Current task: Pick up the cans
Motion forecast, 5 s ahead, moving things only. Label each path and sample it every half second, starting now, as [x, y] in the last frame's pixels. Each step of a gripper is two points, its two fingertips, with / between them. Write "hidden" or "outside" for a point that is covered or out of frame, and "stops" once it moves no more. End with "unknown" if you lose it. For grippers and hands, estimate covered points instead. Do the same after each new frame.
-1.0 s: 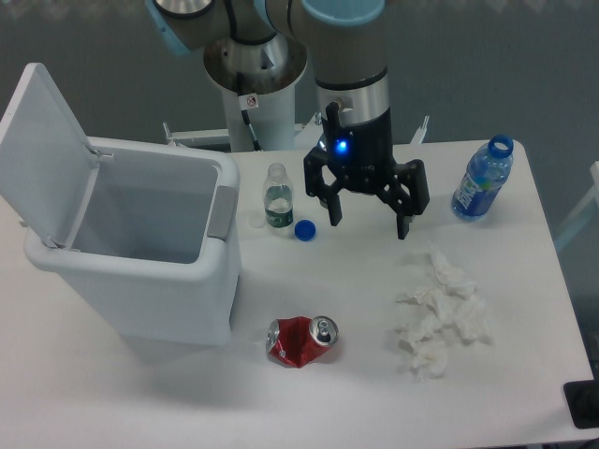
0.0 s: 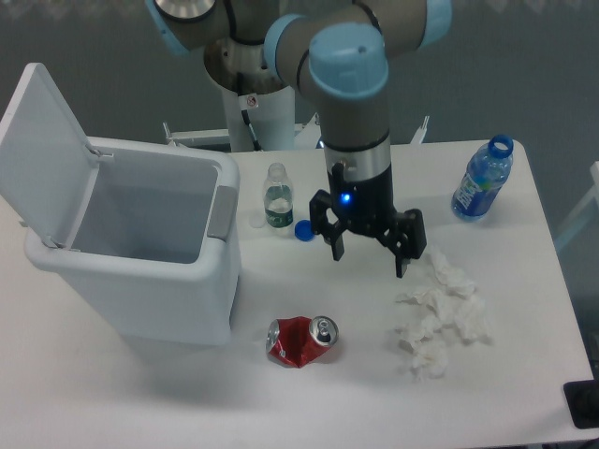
gripper: [397, 273]/[339, 258] [392, 298]/[339, 277] [387, 333]/[337, 309] [379, 346]/[342, 307] [356, 343]/[336, 297] [340, 351]/[323, 305] [333, 353]/[317, 307] [327, 352]/[312, 307] [327, 349]/[315, 311] [327, 346]/[317, 315] [331, 345]/[320, 315]

